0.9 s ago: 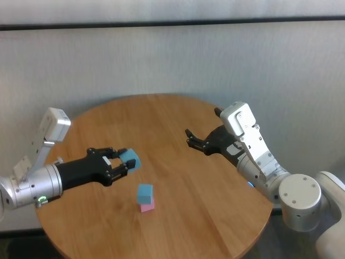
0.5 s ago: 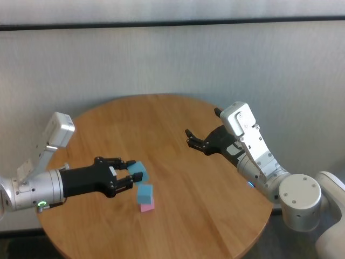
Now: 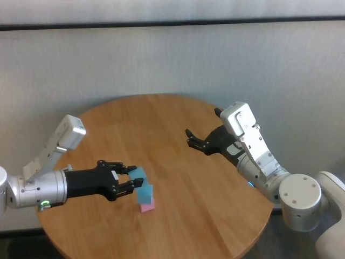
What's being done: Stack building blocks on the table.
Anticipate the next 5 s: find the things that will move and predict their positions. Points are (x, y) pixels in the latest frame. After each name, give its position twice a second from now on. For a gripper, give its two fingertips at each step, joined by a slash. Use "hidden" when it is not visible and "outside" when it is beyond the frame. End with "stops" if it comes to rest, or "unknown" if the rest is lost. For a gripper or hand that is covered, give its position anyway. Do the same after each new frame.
light blue cube: (139, 178) (144, 181) (144, 182) stops
robot's left gripper: (140, 167)/(145, 177) (145, 170)/(150, 180) (146, 173)/(151, 182) (145, 173)/(151, 183) (145, 173)/(150, 182) (145, 173)/(150, 183) (143, 170)/(152, 185) (139, 163)/(152, 184) (121, 134)/(139, 153) (107, 117)/(128, 134) (110, 120)/(131, 137)

